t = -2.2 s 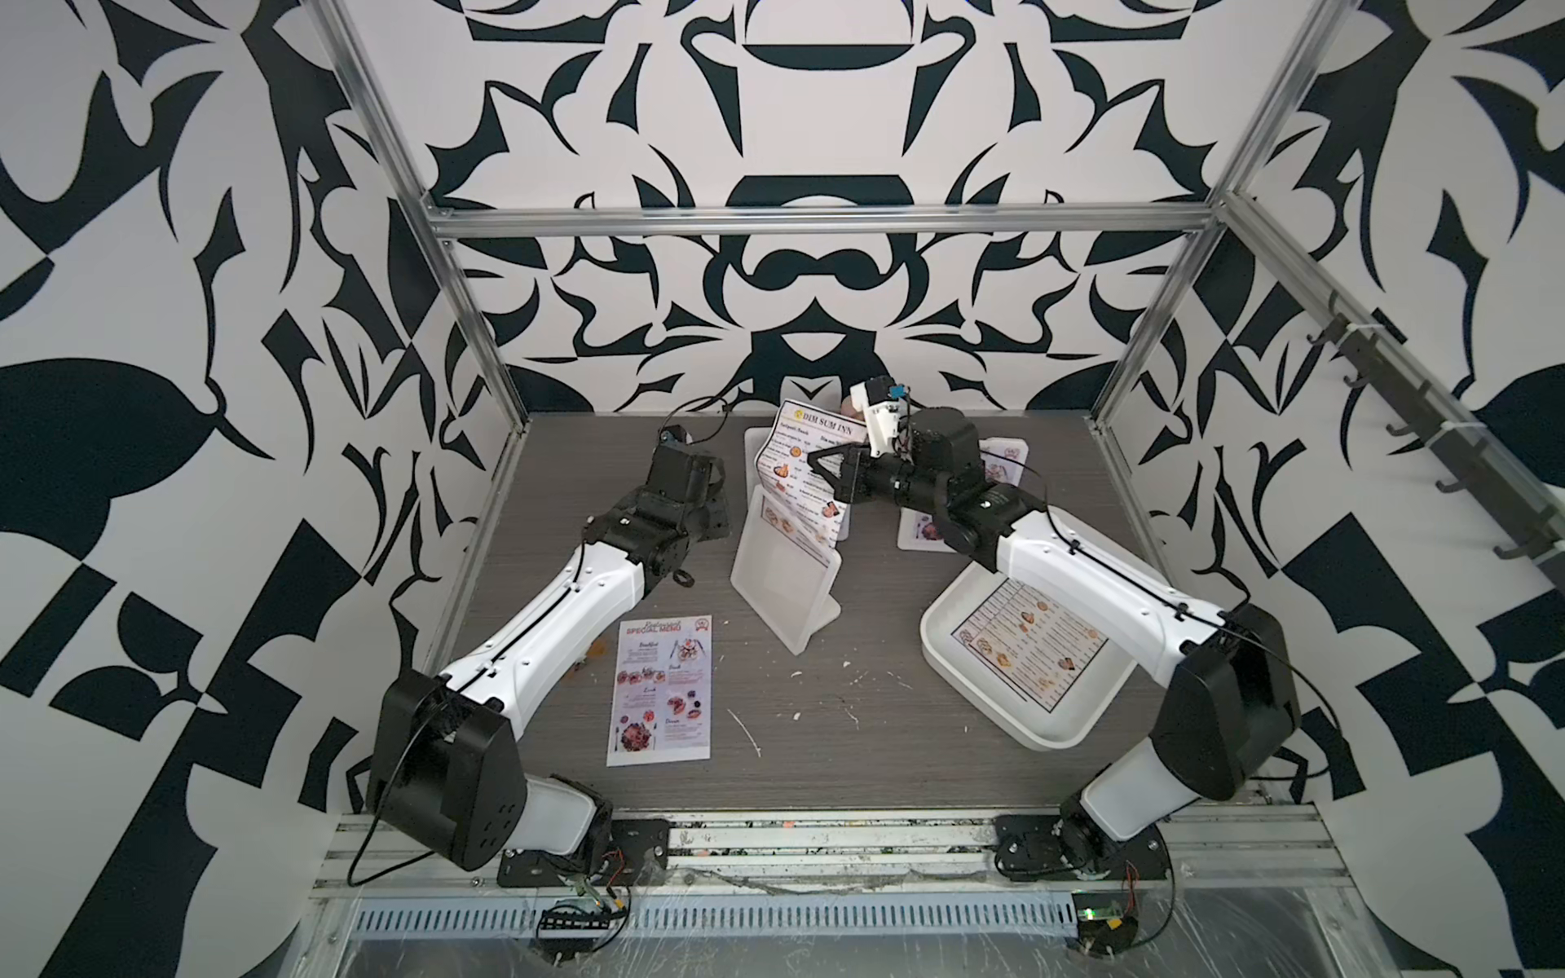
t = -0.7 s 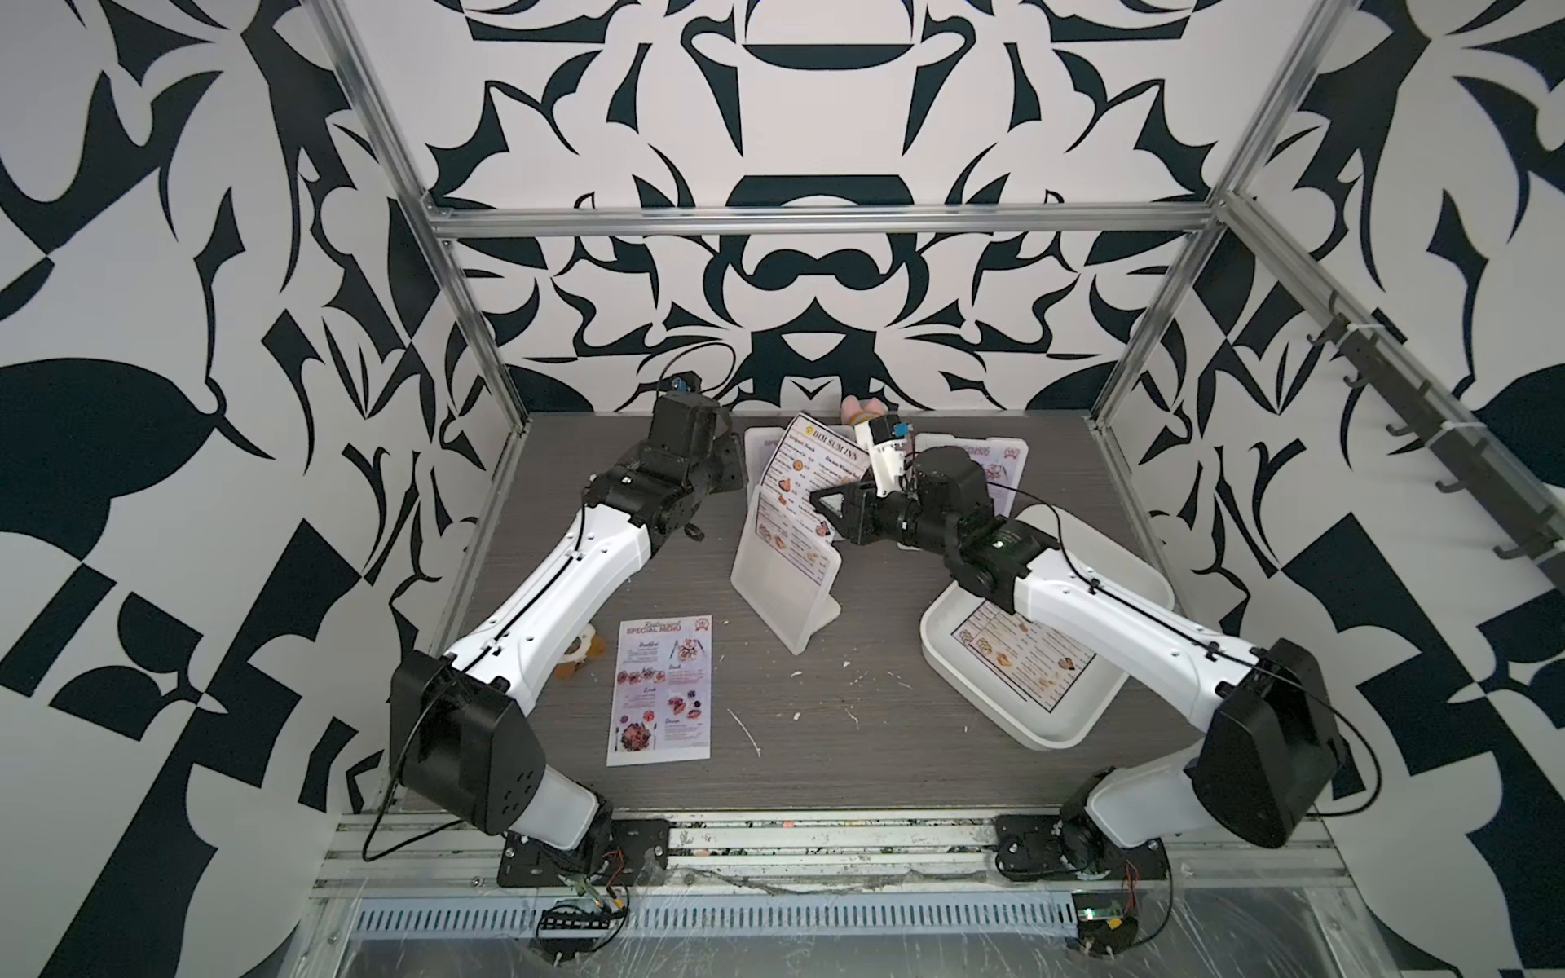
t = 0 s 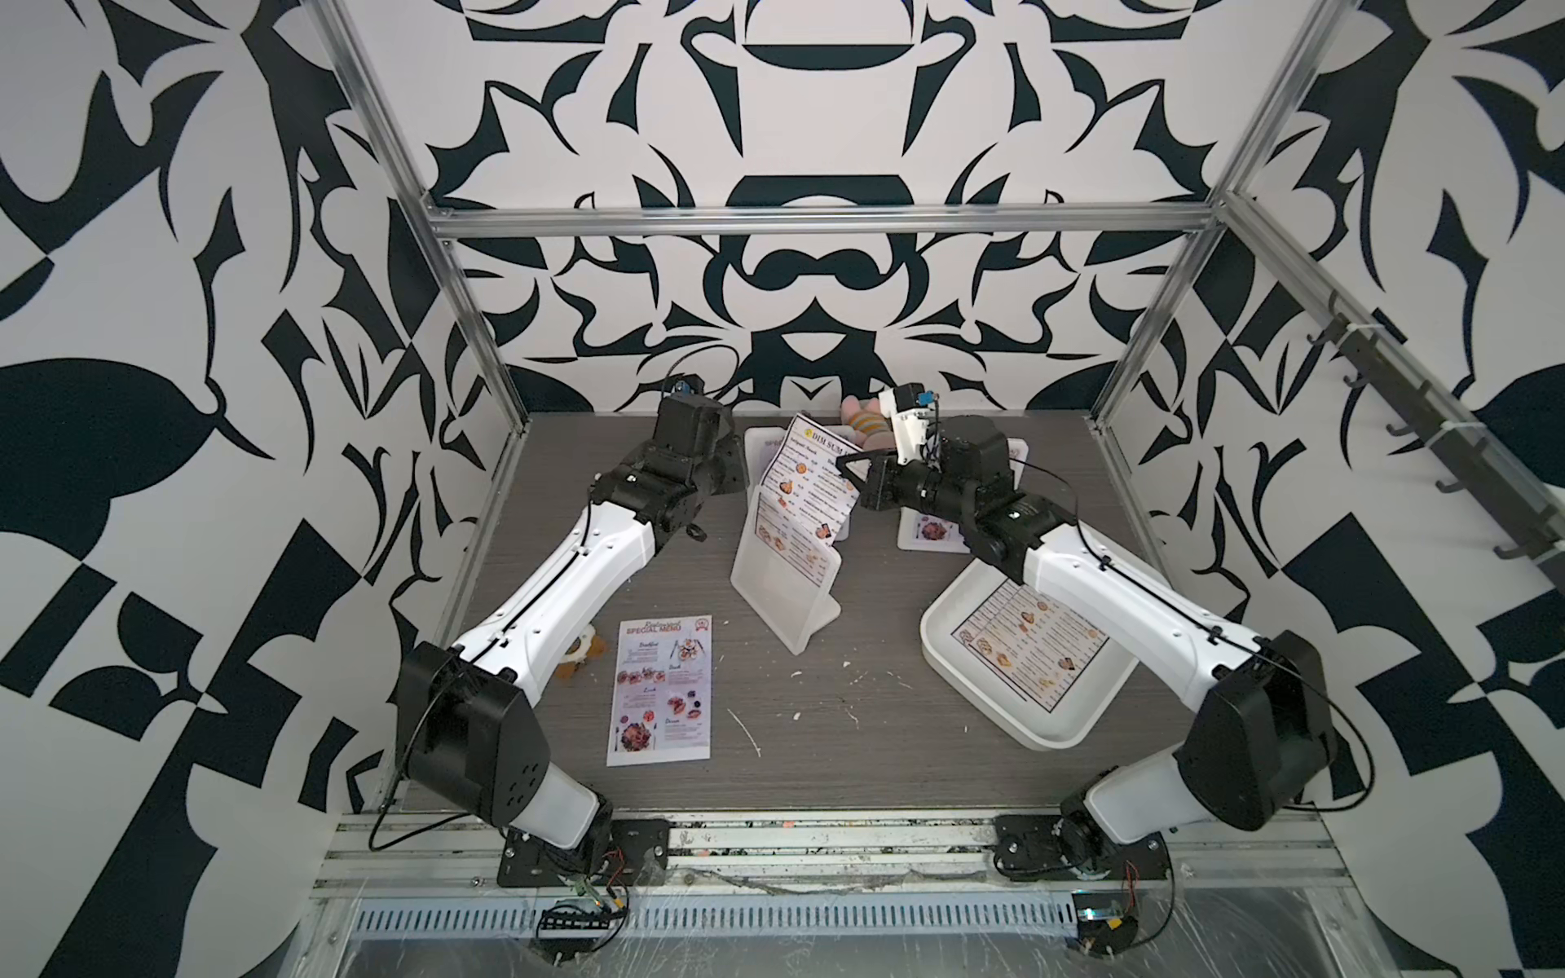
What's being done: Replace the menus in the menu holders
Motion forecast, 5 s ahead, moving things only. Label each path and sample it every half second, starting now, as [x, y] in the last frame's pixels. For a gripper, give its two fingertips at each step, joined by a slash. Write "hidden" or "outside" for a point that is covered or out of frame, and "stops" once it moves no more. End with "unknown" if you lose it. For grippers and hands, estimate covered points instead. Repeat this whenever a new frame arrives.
white dim sum menu sheet: [807, 494] [804, 506] [799, 517] [795, 531] [791, 551] [789, 566] [787, 572] [785, 572] [782, 572] [779, 564] [734, 553]
clear plastic menu holder: [785, 570] [785, 570] [785, 570] [785, 570] [785, 570] [785, 570] [785, 570] [785, 570] [782, 569] [779, 564] [734, 555]
left gripper: [743, 479]/[739, 457] [743, 479]/[739, 457] [745, 479]/[740, 457] [765, 480]/[761, 459] [806, 483]/[805, 464] [809, 507]/[812, 487] [799, 520]/[802, 500] [792, 522]/[794, 503] [783, 507]/[785, 487] [723, 525]/[722, 500] [707, 589]/[702, 562]
right gripper: [836, 457]/[839, 462] [832, 469]/[835, 474] [823, 484]/[825, 489] [815, 498]/[817, 503] [810, 509]/[813, 514] [817, 509]/[819, 518] [828, 513]/[829, 527] [826, 529]/[829, 541] [823, 542]/[826, 549] [811, 559]/[814, 564] [763, 543]/[765, 548]

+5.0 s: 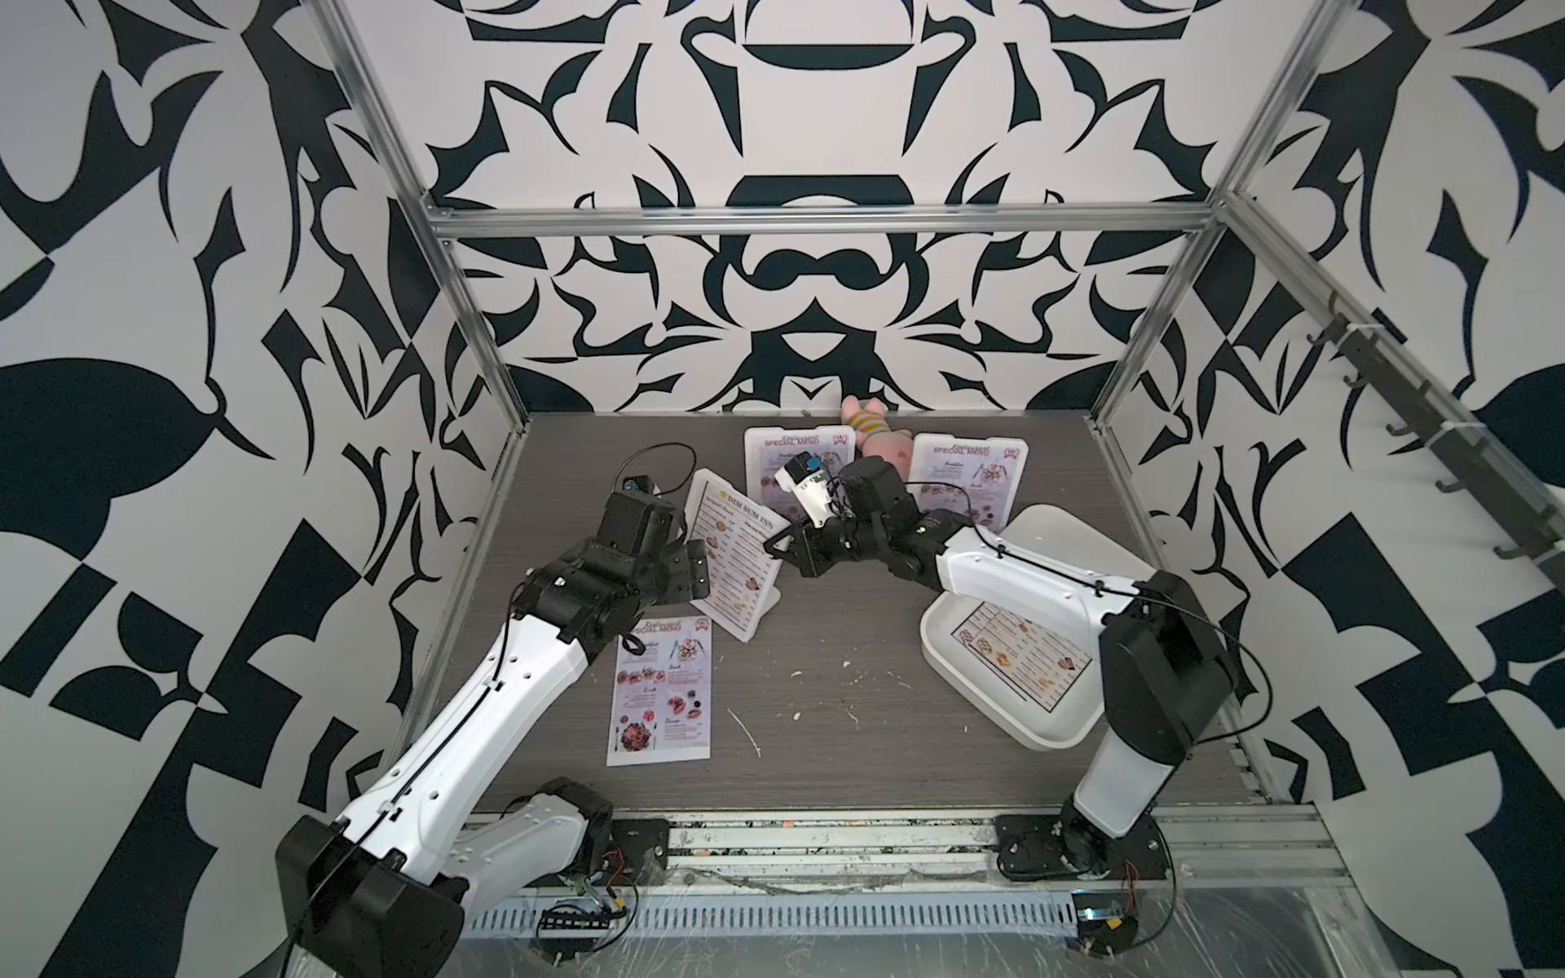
white dim sum menu sheet: [734, 553] [688, 523] [668, 511] [672, 508] stops
clear plastic menu holder: [734, 555] [690, 525] [670, 513] stops
clear plastic menu holder: [800, 484] [800, 484] [800, 484] [800, 484] [800, 484] [800, 484] [798, 488] [793, 505] [797, 523] [808, 568] [812, 570]
pink special menu sheet: [800, 484] [800, 484] [800, 484] [800, 484] [800, 484] [800, 484] [798, 488] [793, 505] [797, 523] [806, 568] [812, 570]
left gripper: [707, 589]/[702, 562] [712, 614]/[705, 585] [734, 601]/[724, 576] [769, 575]/[762, 554] [752, 550]/[748, 530] [734, 557]/[731, 536] [721, 556]/[716, 531] [719, 557]/[717, 533] [725, 556]/[723, 532] [744, 554]/[742, 531] [765, 560]/[763, 540]
right gripper: [763, 543]/[765, 548] [711, 511]/[713, 516] [695, 484]/[698, 493] [757, 430]/[764, 446] [811, 460]/[813, 472] [837, 466]/[839, 478] [814, 484]/[817, 492] [807, 501]/[809, 506] [816, 512]/[819, 517] [823, 549]/[826, 556] [819, 506]/[826, 521]

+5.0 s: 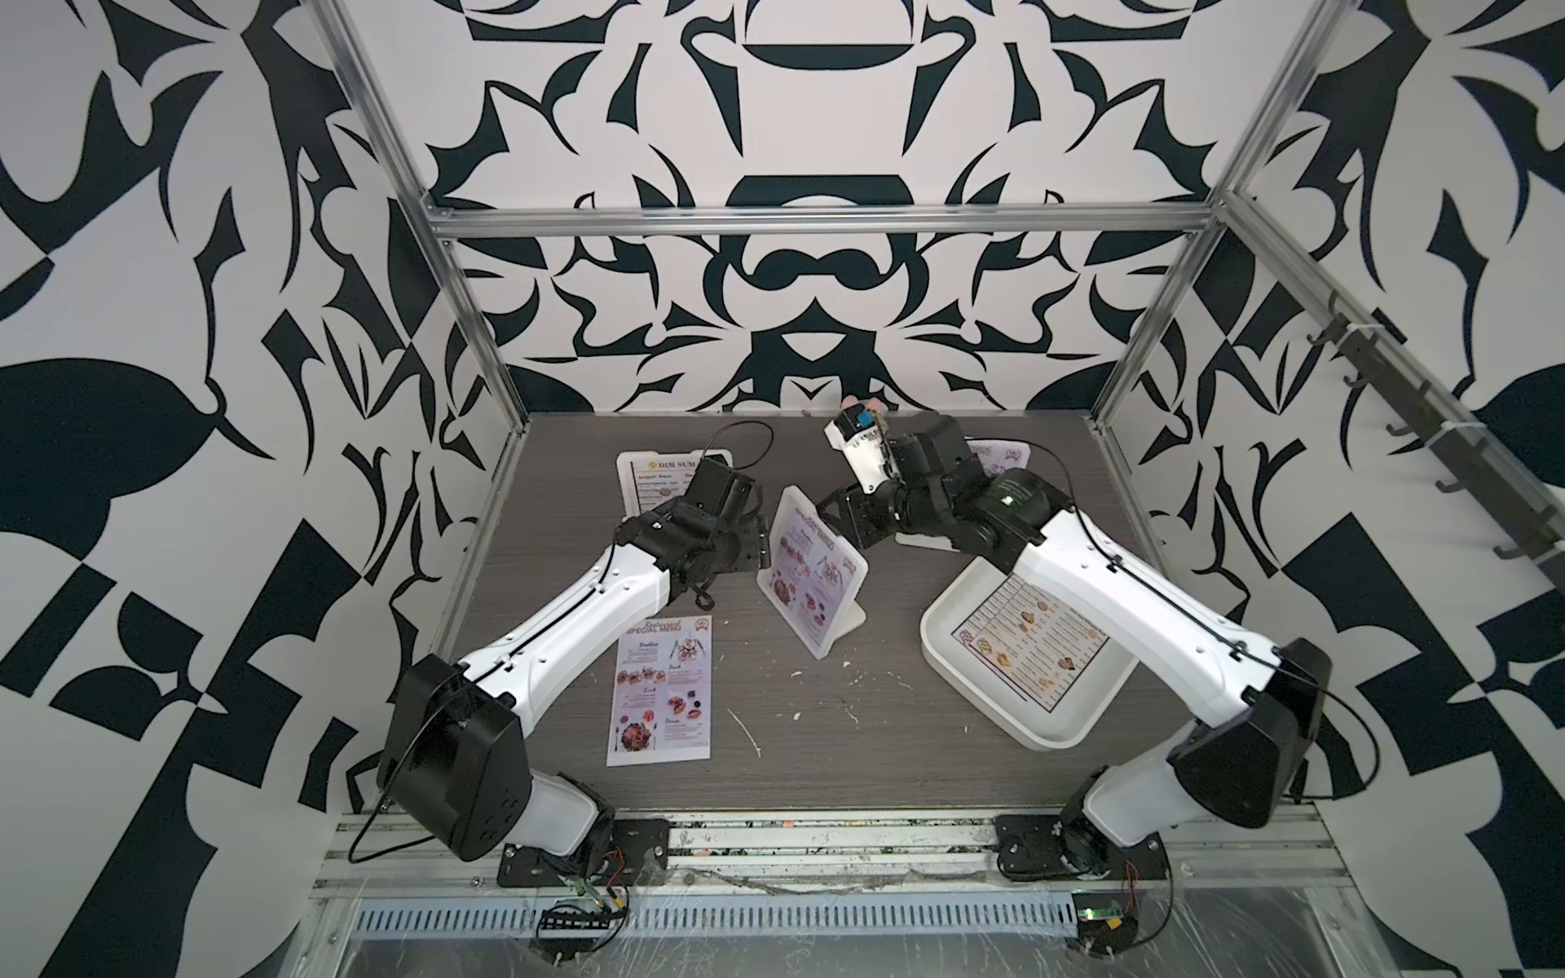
pink special menu sheet: [812, 570] [812, 570] [812, 570] [812, 570] [817, 567] [822, 558] [825, 552] [829, 545] stops
left gripper: [765, 560]/[763, 540] [765, 560]/[763, 540] [765, 562]/[763, 543] [765, 562]/[763, 543] [765, 562]/[763, 543] [763, 562]/[760, 543] [762, 561]/[759, 542] [760, 560]/[758, 540] [736, 523]/[734, 501] stops
right gripper: [819, 506]/[826, 521] [814, 521]/[824, 538] [822, 518]/[829, 535] [819, 518]/[826, 533] [822, 518]/[826, 526] [826, 507]/[831, 514] [830, 490]/[835, 497] [834, 469]/[839, 477] [824, 455]/[831, 469] [831, 488]/[840, 501] [842, 483]/[847, 488]

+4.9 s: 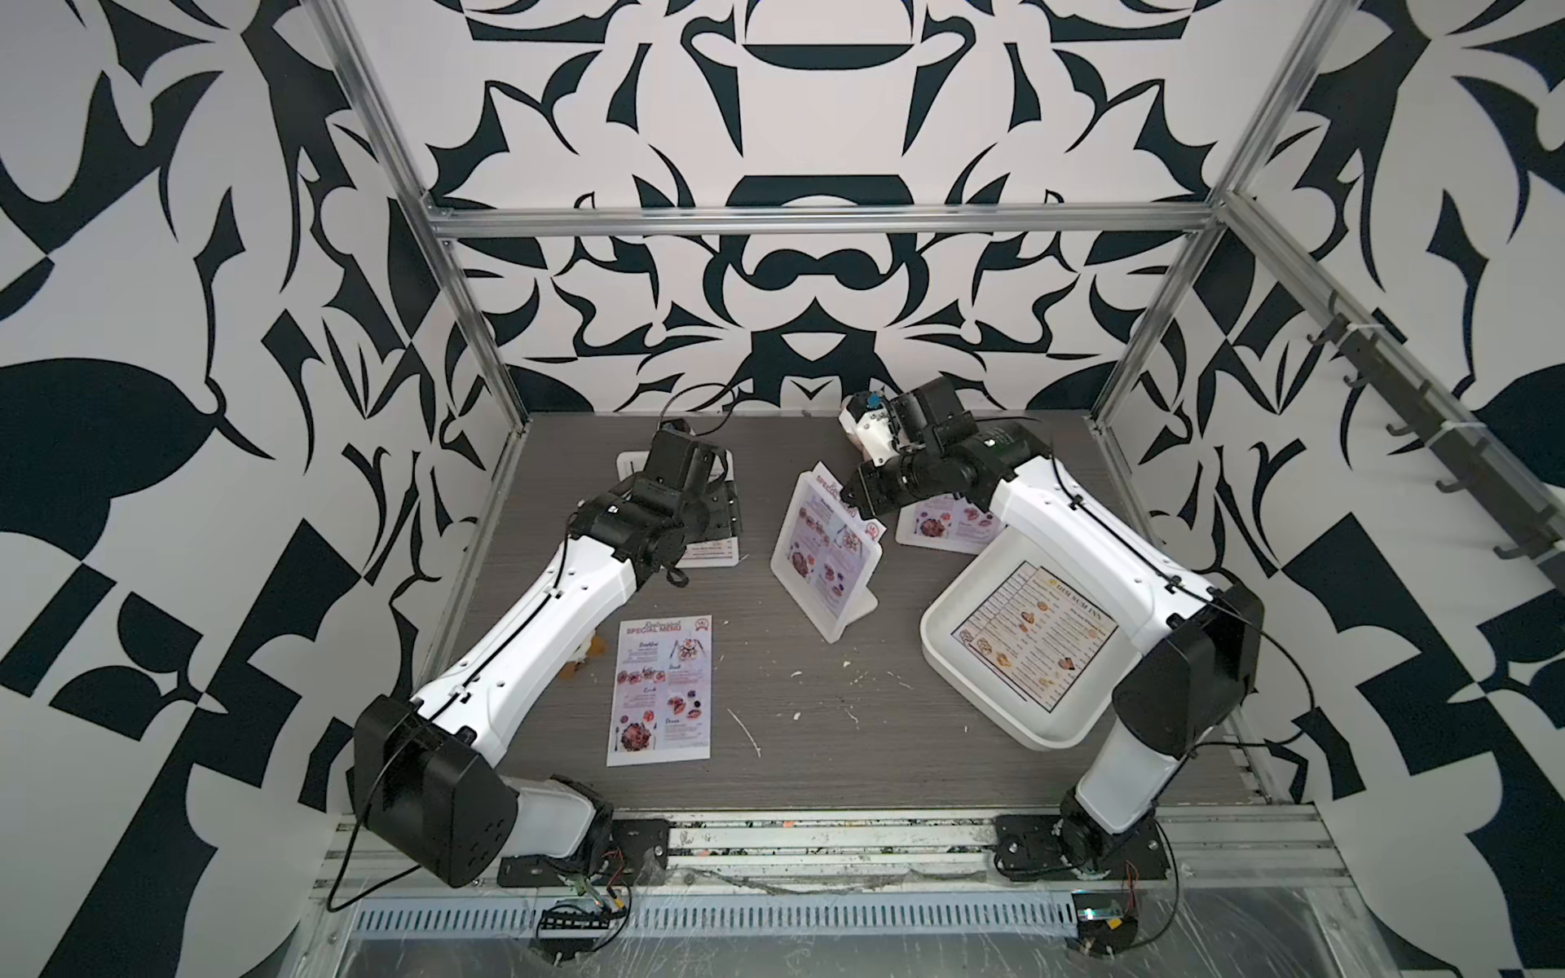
pink special menu sheet: [829, 545] [844, 496] [770, 457] [690, 594] [693, 659] [694, 685] stops
white dim sum menu sheet: [1034, 636] [1034, 636] [1034, 636] [1034, 636] [1034, 636] [1034, 636] [1034, 636] [1032, 636] [1012, 618] [999, 611] [989, 608]
left gripper: [739, 526]/[736, 504] [739, 526]/[736, 504] [670, 487]/[663, 465] [623, 487]/[616, 465] [634, 514]/[627, 492] [723, 540]/[719, 514] [892, 552]/[899, 526] [978, 586]/[994, 561] stops
right gripper: [841, 494]/[846, 499] [846, 438]/[851, 443] [763, 443]/[765, 447] [675, 543]/[677, 548] [671, 576]/[679, 588] [783, 506]/[791, 523] [979, 554]/[990, 570] [1045, 617]/[1057, 631] [1030, 606]/[1042, 619] [1015, 596]/[1028, 609] [1004, 589]/[1016, 603]

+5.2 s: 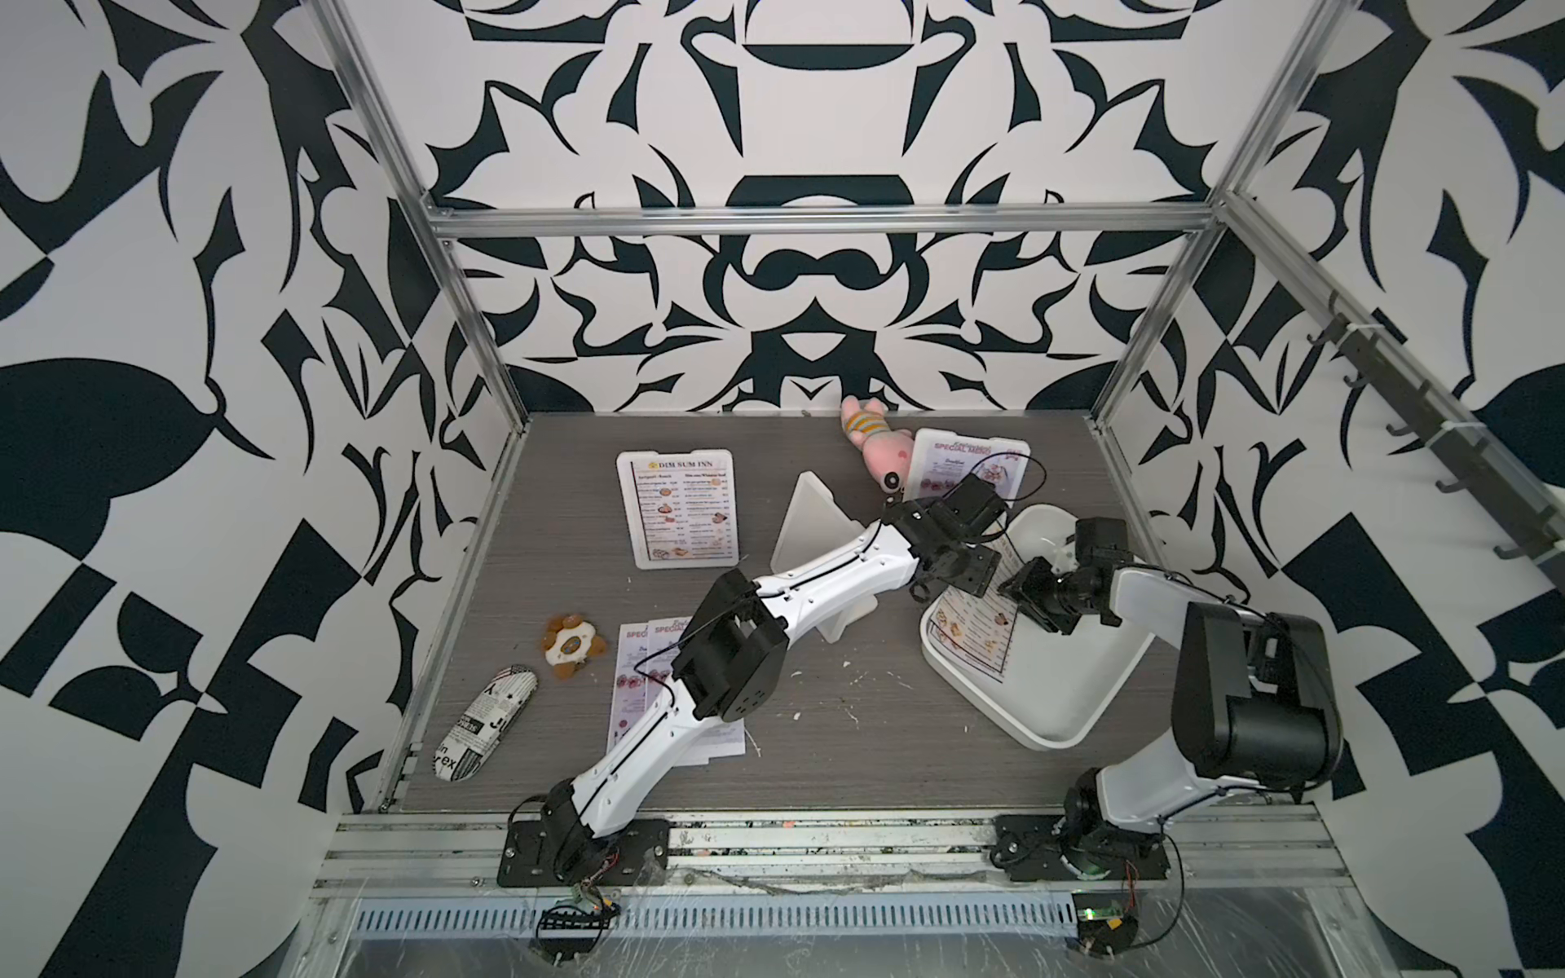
white dim sum menu sheet: [985, 606] [985, 606] [985, 606] [985, 606] [985, 606] [980, 600] [974, 592] [973, 592] [973, 592] [972, 588] [965, 551]
left gripper: [981, 594]/[998, 567] [985, 579]/[992, 568] [985, 577]/[990, 570] [985, 577]/[990, 570] [985, 577]/[990, 570] [988, 571]/[993, 564] [990, 565]/[995, 558] [984, 569]/[989, 562] [981, 570]/[985, 563] [982, 560]/[986, 553] [981, 534]/[986, 527]

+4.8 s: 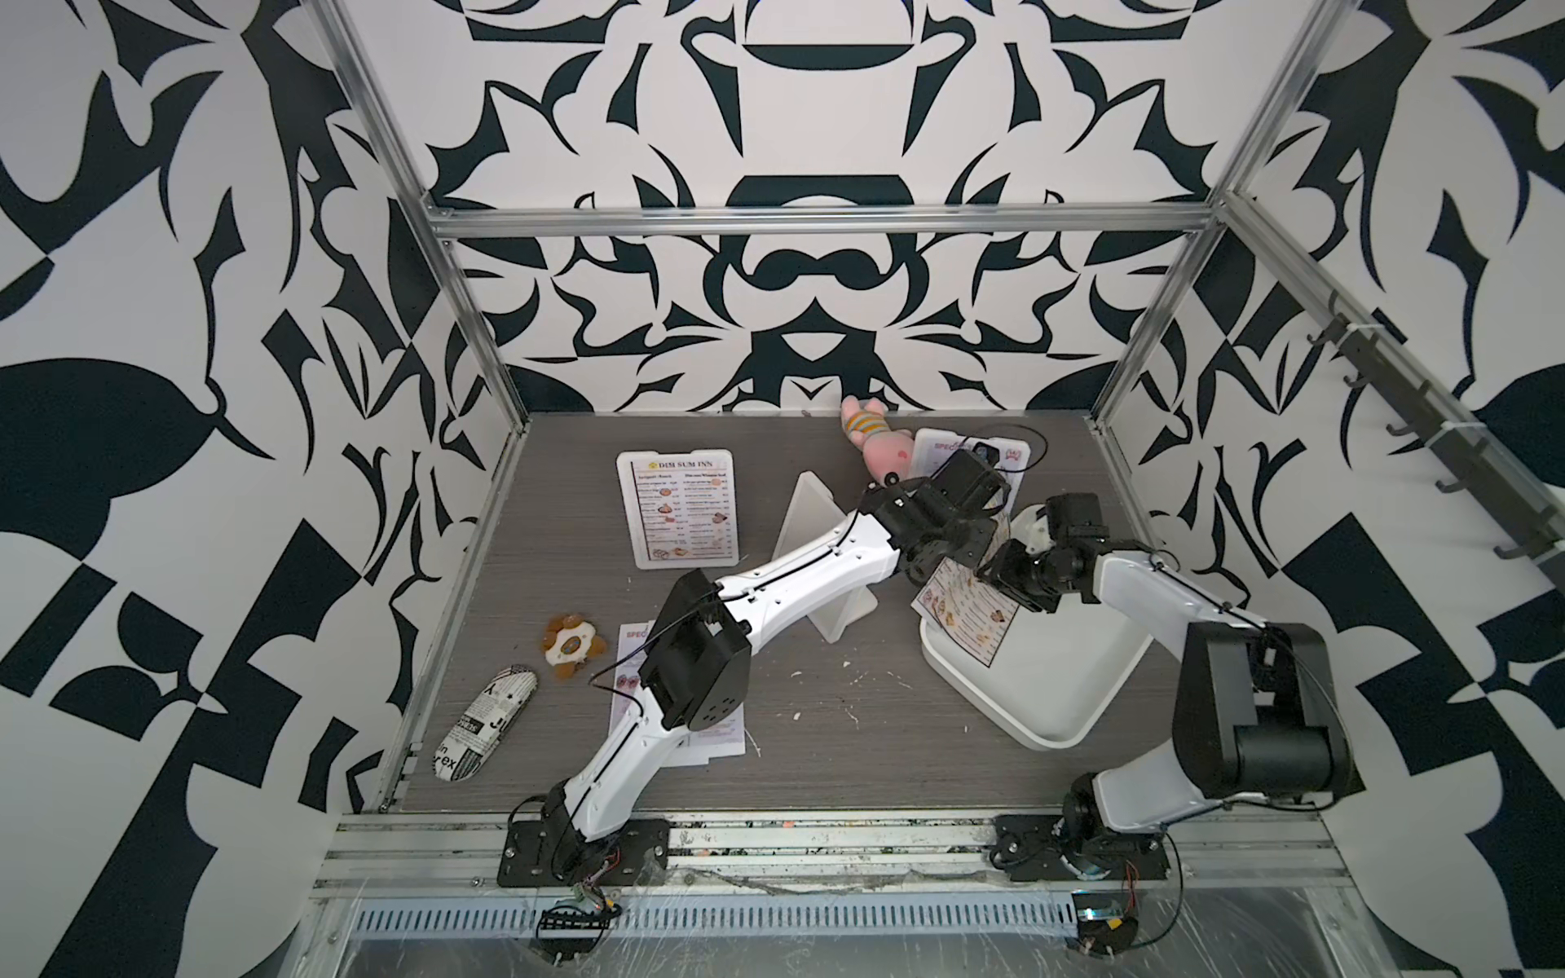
white dim sum menu sheet: [971, 582] [957, 514] [949, 500] [939, 477] [919, 460] [918, 461] [913, 465] [892, 478] [890, 482] [902, 477] [910, 461]
white dim sum menu sheet: [973, 599] [985, 604] [1003, 621] stops
left gripper: [983, 550]/[988, 543] [978, 515]/[983, 507] [974, 506]/[979, 499] [954, 495]/[958, 487] [918, 497]/[923, 490] [903, 499]/[908, 492] [885, 501]/[890, 493] [854, 498]/[859, 490] [838, 496]/[844, 479] [825, 500]/[832, 471] [807, 516]/[810, 491]
right gripper: [978, 572]/[993, 584] [987, 583]/[1001, 596] [984, 555]/[993, 569] [949, 533]/[958, 552] [920, 521]/[932, 543] [916, 509]/[928, 531] [913, 499]/[924, 520] [915, 491]/[921, 505] [920, 474]/[923, 482] [927, 465]/[929, 473] [927, 453]/[929, 460]

